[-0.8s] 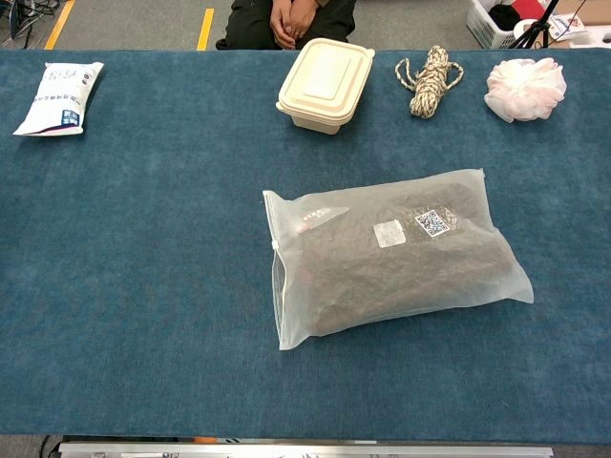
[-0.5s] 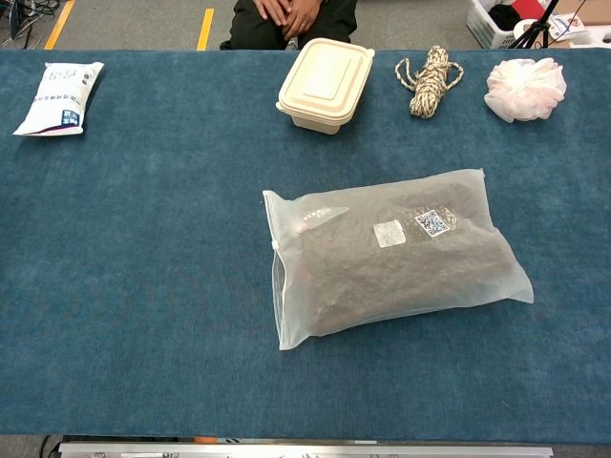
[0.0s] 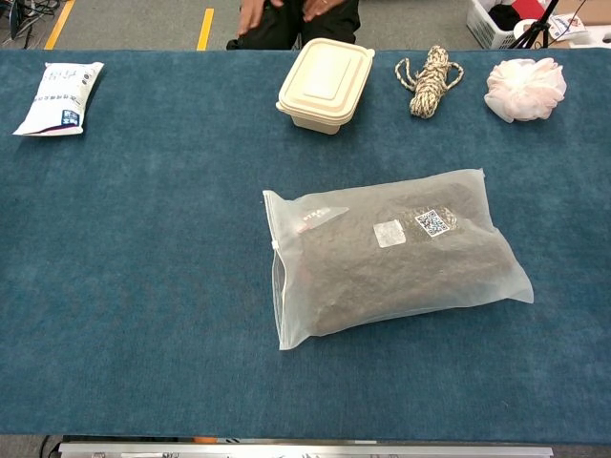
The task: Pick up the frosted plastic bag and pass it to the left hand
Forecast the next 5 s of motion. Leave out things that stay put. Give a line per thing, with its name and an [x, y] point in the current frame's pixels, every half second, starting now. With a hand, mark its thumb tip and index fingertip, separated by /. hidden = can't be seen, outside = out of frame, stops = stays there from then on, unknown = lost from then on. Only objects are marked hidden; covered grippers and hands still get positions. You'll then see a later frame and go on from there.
frosted plastic bag: [392, 254] [392, 254] [392, 254] [391, 253] [362, 225] [352, 187] [315, 134] [244, 103] [185, 100] [147, 104] [134, 110]
right robot hand: outside outside [495, 309]/[450, 210] [474, 298]/[427, 201] [435, 238]/[408, 195] [434, 184]/[414, 151] [415, 121]/[395, 84] [361, 91]/[341, 47] [304, 88]/[284, 43] [261, 90]/[241, 46] [251, 93]/[225, 49]
left robot hand: outside outside outside outside outside outside outside [37, 164]/[55, 43] [63, 162]/[86, 42] [90, 154]/[106, 44] [95, 138]/[94, 51]
human hand on the left: [281, 5]/[256, 26] [299, 14]/[287, 31] [312, 21]/[312, 35] [304, 23]/[309, 36] [298, 23]/[305, 37] [295, 23]/[302, 36] [297, 21]/[303, 36] [298, 21]/[304, 35] [300, 18]/[304, 32] [301, 16]/[305, 31] [303, 19]/[309, 33]
human hand on the right: [305, 10]/[306, 20] [308, 15]/[310, 28] [310, 16]/[312, 33] [301, 16]/[305, 32] [297, 15]/[299, 31] [294, 15]/[296, 31] [296, 14]/[297, 30] [297, 14]/[299, 30] [300, 13]/[302, 28] stops

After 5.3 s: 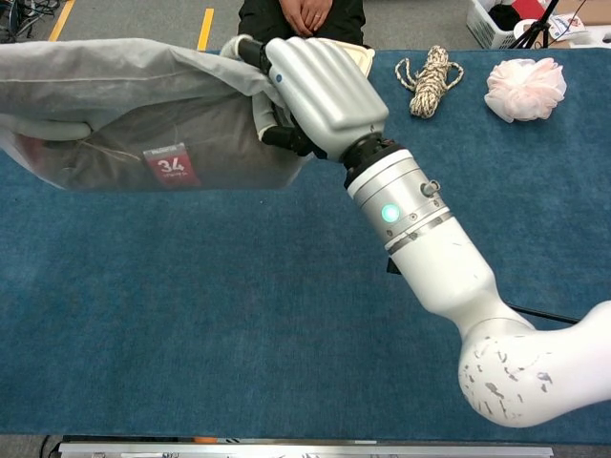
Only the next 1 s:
frosted plastic bag: [128, 113] [78, 97] [46, 82]
right robot hand: [258, 95]/[222, 52] [300, 104]/[283, 0] [473, 85]/[485, 0]
left robot hand: [90, 130]/[84, 53] [42, 99]/[38, 25] outside

